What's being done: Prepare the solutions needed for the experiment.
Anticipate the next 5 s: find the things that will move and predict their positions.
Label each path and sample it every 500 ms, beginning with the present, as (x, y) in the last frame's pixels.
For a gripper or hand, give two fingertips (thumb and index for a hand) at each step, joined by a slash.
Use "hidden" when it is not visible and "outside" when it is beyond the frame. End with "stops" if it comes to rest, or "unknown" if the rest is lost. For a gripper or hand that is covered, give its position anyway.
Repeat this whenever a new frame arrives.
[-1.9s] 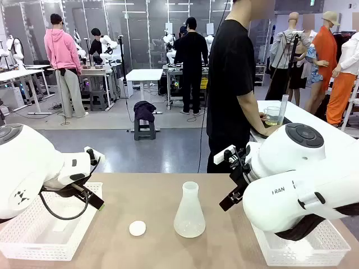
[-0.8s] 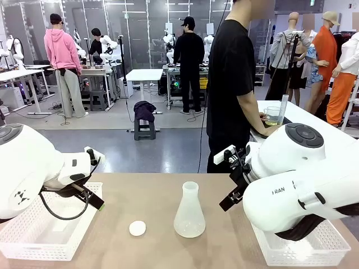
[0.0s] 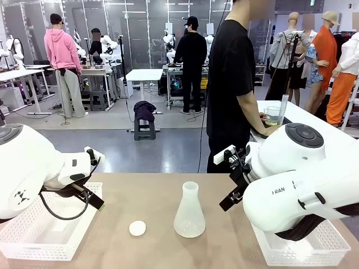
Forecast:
plastic graduated cylinder: (282, 112) (282, 112) (282, 112) (282, 112) (277, 107) (234, 109) (188, 114) (161, 118) (152, 127) (157, 137) (154, 145)
clear plastic beaker: (273, 116) (273, 116) (273, 116) (273, 116) (271, 115) (253, 116) (222, 119) (197, 123) (189, 131) (197, 145) (199, 155)
hand on the left: (277, 127)/(282, 127) (277, 126)/(282, 127) (276, 126)/(282, 127) (277, 123)/(282, 124) (277, 113)/(280, 116) (234, 114)/(237, 120) (191, 118)/(191, 125) (166, 121)/(162, 128) (157, 130)/(153, 137) (163, 141)/(158, 148) (160, 148)/(155, 156)
hand on the right: (265, 115)/(268, 118) (265, 115)/(267, 118) (264, 114)/(267, 118) (269, 106)/(266, 113) (264, 109)/(269, 108) (252, 106)/(257, 106) (227, 108)/(233, 110) (203, 110)/(209, 114) (196, 118)/(201, 123) (206, 130)/(211, 136) (206, 137)/(212, 144)
robot's left gripper: (101, 208)/(83, 195) (109, 203)/(91, 194) (100, 185)/(87, 184) (103, 186)/(90, 186) (95, 151)/(97, 169) (83, 150)/(92, 171) (69, 145)/(82, 168) (71, 150)/(84, 173) stops
robot's right gripper: (243, 193)/(224, 207) (237, 189)/(216, 196) (243, 174)/(225, 174) (242, 175)/(223, 174) (240, 170)/(227, 154) (233, 162)/(231, 137) (233, 167)/(236, 142) (235, 167)/(238, 142) (239, 165)/(239, 142) (245, 161)/(239, 147) (255, 163)/(247, 160)

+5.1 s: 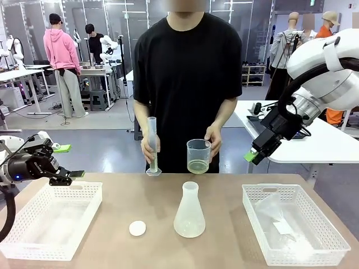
plastic graduated cylinder: (153, 147) (149, 152) (150, 156) (152, 158) (153, 156) (146, 150) (146, 151) (149, 151) (151, 151) stops
clear plastic beaker: (199, 156) (194, 157) (208, 155) (209, 154) (202, 157) (189, 158) (189, 158) (190, 157) (193, 157) (196, 157) (196, 156)
hand on the left: (159, 150)/(154, 157) (155, 154)/(149, 156) (156, 158)/(151, 160) (158, 160)/(154, 163) (159, 157)/(156, 160) (153, 151)/(149, 153) (153, 153)/(148, 155) (155, 153)/(151, 155) (158, 152)/(153, 155) stops
hand on the right: (206, 138)/(212, 146) (198, 139)/(206, 146) (208, 136)/(217, 139) (209, 136)/(216, 138) (203, 138)/(212, 141) (194, 140)/(202, 146) (194, 140)/(202, 146) (196, 139)/(203, 145) (198, 139)/(206, 145) stops
robot's right gripper: (255, 163)/(247, 159) (261, 167)/(256, 166) (276, 171)/(285, 180) (274, 171)/(284, 181) (271, 174)/(284, 184) (270, 182)/(285, 193) (269, 191)/(284, 201) (269, 196)/(284, 204) (271, 201)/(279, 205) (274, 203)/(276, 204) (276, 202)/(277, 202)

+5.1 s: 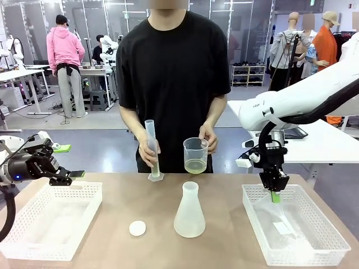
translucent plastic funnel: (273, 210) (271, 193) (268, 171) (266, 158) (264, 158) (252, 151) (221, 130) (199, 119) (192, 121) (193, 127) (194, 133)
clear plastic beaker: (196, 155) (195, 155) (195, 155) (195, 155) (198, 155) (199, 149) (197, 147) stops
hand on the right: (201, 138)/(208, 143) (200, 137)/(208, 143) (201, 137)/(208, 143) (201, 138)/(208, 143) (204, 138)/(210, 143) (207, 132)/(213, 139) (207, 131)/(213, 137) stops
robot's right gripper: (276, 202)/(277, 202) (274, 188)/(275, 188) (268, 161)/(269, 161) (269, 153)/(269, 154) (268, 153)/(268, 154) (256, 150)/(257, 151) (223, 126)/(224, 128) (204, 118)/(205, 120) (200, 118)/(200, 120) (199, 120)/(199, 121) (201, 132)/(202, 134)

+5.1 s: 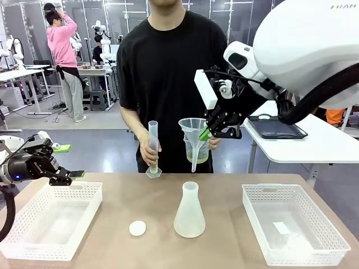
translucent plastic funnel: (194, 134) (193, 145) (192, 151) (190, 155) (189, 159) (188, 158) (187, 150) (188, 153) (190, 161) (190, 170) (188, 173)
robot's right gripper: (202, 136)/(202, 137) (202, 148)/(202, 149) (201, 154)/(202, 156) (197, 158)/(197, 159) (194, 161)/(195, 163) (194, 165)/(194, 167) (193, 154)/(194, 156) (194, 156)/(195, 157) (197, 165)/(197, 166) (196, 174)/(197, 176) (193, 177)/(193, 179)

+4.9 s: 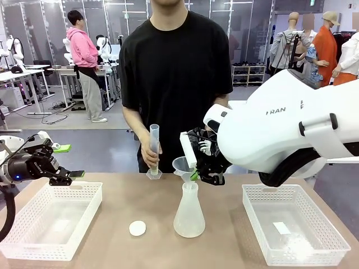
clear plastic beaker: (197, 147) (197, 146) (197, 145) (197, 145) (197, 145) (197, 145) (200, 143) (207, 140) (210, 143) (212, 147) (212, 148)
hand on the left: (162, 152)/(157, 156) (162, 151)/(158, 156) (162, 151)/(158, 156) (163, 151)/(159, 155) (162, 151)/(158, 155) (161, 152)/(156, 156) (158, 149)/(154, 155) (153, 143)/(151, 154) (151, 142)/(151, 158) stops
hand on the right: (208, 129)/(211, 137) (208, 129)/(211, 136) (208, 128)/(211, 135) (208, 127)/(211, 135) (208, 127)/(211, 134) (208, 127)/(211, 134) (209, 125)/(214, 132) (213, 119)/(219, 125) (211, 120)/(219, 125) (206, 128)/(213, 130) (202, 130)/(210, 131)
robot's right gripper: (193, 176)/(193, 178) (195, 181)/(195, 182) (192, 179)/(194, 188) (191, 175)/(196, 192) (191, 174)/(196, 192) (191, 174)/(196, 192) (193, 168)/(198, 185) (213, 142)/(218, 159) (275, 159)/(278, 172) (277, 161)/(281, 174) (286, 181)/(282, 189)

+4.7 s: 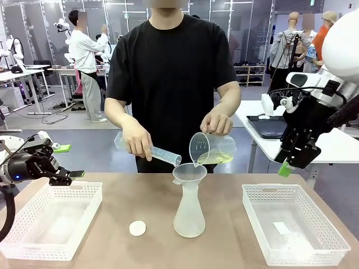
plastic graduated cylinder: (148, 150) (149, 148) (150, 146) (151, 143) (151, 144) (152, 144) (147, 147) (140, 148) (145, 146) (168, 143) (223, 155)
clear plastic beaker: (212, 149) (212, 148) (212, 148) (213, 148) (212, 149) (212, 150) (209, 148) (208, 147) (212, 153) (240, 155) (277, 172)
hand on the left: (151, 144)/(150, 160) (153, 142)/(151, 159) (154, 140)/(152, 157) (155, 138)/(153, 155) (156, 139)/(153, 156) (156, 140)/(154, 157) (151, 142)/(149, 157) (145, 145)/(143, 156) (150, 143)/(147, 153) (171, 140)/(171, 149) (222, 145)/(226, 153)
hand on the right: (203, 130)/(211, 131) (201, 131)/(208, 131) (198, 131)/(206, 132) (196, 132)/(203, 132) (194, 133)/(201, 133) (194, 133)/(201, 133) (204, 130)/(210, 133) (215, 130)/(221, 135) (215, 135)/(221, 141) (236, 138)/(245, 140) (269, 152)/(279, 153)
robot's right gripper: (279, 163)/(282, 175) (299, 198)/(290, 203) (305, 211)/(292, 201) (292, 176)/(287, 160) (278, 176)/(275, 160) (272, 183)/(270, 166) (270, 182)/(269, 164) (270, 182)/(268, 165) (270, 182)/(269, 165) (267, 179)/(266, 162) (239, 157)/(235, 143)

